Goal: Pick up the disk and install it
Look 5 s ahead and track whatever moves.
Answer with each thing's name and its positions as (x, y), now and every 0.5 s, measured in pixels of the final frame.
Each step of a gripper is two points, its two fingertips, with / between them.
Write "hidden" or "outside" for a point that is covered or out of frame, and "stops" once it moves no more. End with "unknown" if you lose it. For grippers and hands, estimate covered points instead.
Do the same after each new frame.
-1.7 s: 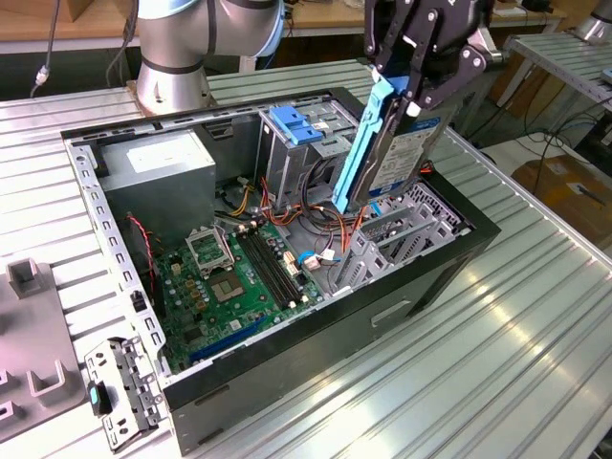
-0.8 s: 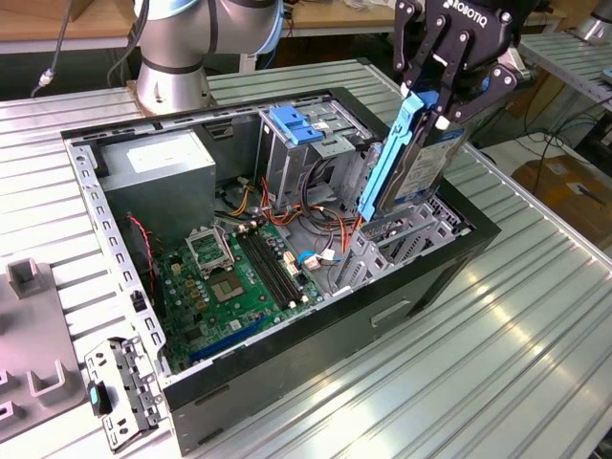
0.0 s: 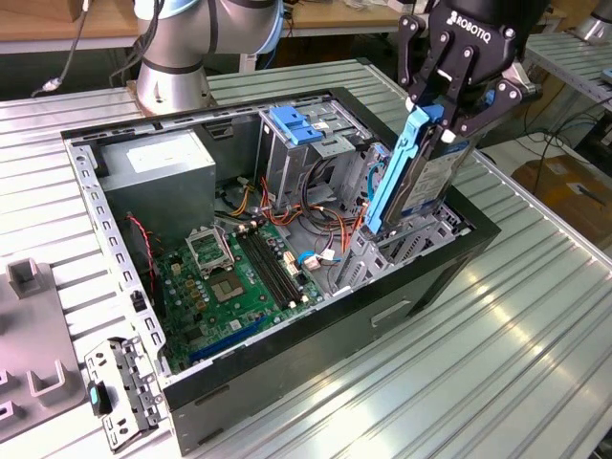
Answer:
hard disk in blue caddy: (424, 166) (422, 169) (420, 171) (417, 173) (417, 175) (416, 176) (416, 176) (416, 176) (397, 215) (386, 239) (385, 242)
gripper: (414, 136)/(432, 153) (413, 140)/(432, 157) (408, 141)/(426, 157) (407, 144)/(425, 160) (406, 146)/(424, 162) (406, 147)/(423, 163) (406, 147)/(423, 163) (406, 147)/(423, 163) (402, 144)/(427, 168) (401, 144)/(427, 168) (398, 151)/(423, 175)

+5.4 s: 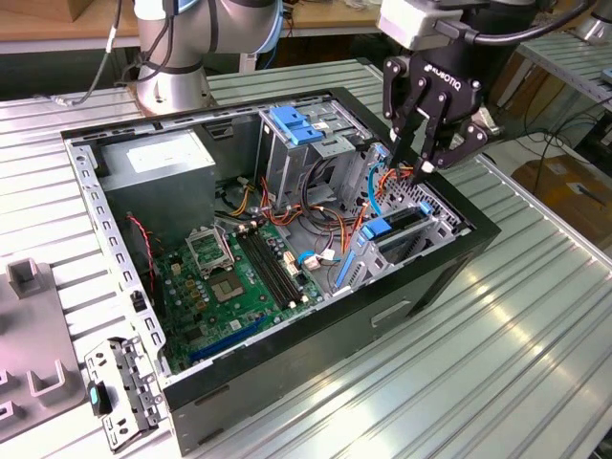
gripper: (395, 160)/(418, 182) (399, 177)/(404, 182) (398, 186)/(398, 186) (394, 195)/(394, 195) (394, 195)/(394, 196) (394, 195)/(394, 196) (395, 195)/(395, 195) (403, 192)/(403, 192) (412, 188)/(413, 188) (414, 187)/(414, 187) (422, 182)/(423, 183)

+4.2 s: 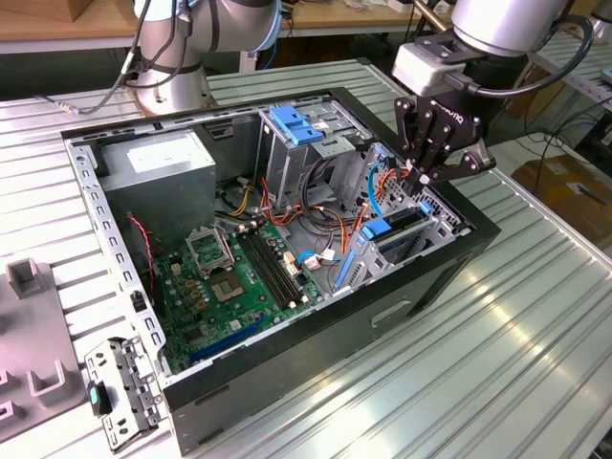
gripper: (413, 187)/(414, 188) (417, 185)/(417, 185) (429, 179)/(429, 179) (435, 174)/(436, 174) (437, 169)/(437, 169) (438, 167)/(438, 168) stops

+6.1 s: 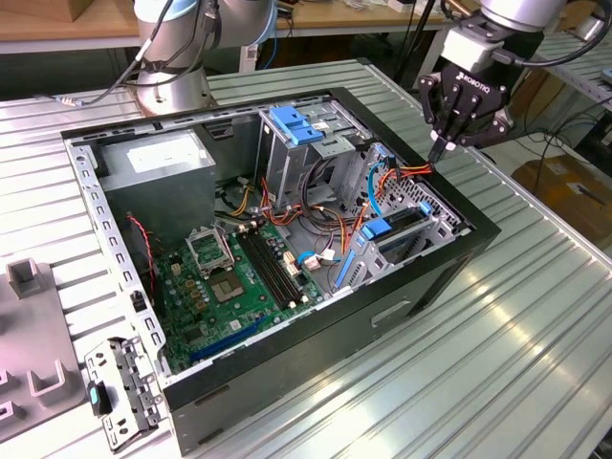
gripper: (436, 155)/(437, 155) (436, 155)/(437, 155) (436, 155)/(437, 155) (434, 155)/(439, 157) (432, 156)/(438, 158) (429, 156)/(440, 160) (428, 157)/(439, 161) (425, 158)/(441, 162) (423, 160)/(439, 164) (423, 161)/(438, 164) (431, 157)/(435, 158)

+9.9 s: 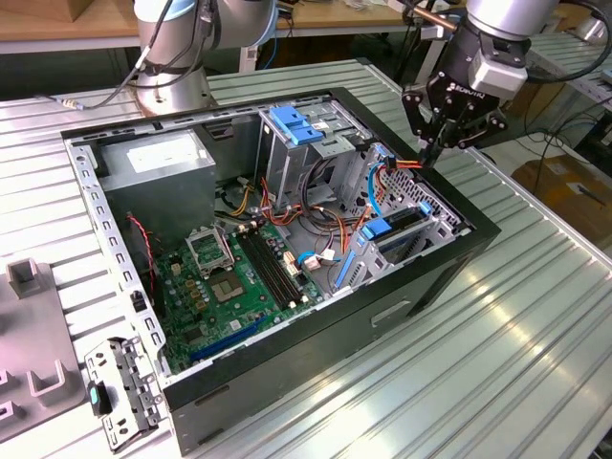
gripper: (424, 159)/(428, 160) (423, 159)/(427, 160) (423, 159)/(427, 160) (423, 161)/(428, 162) (425, 164)/(430, 166) (425, 166)/(429, 168) (424, 168)/(428, 170) (424, 169)/(428, 172) (424, 170)/(428, 172) (419, 172)/(423, 174) (416, 175)/(420, 177)

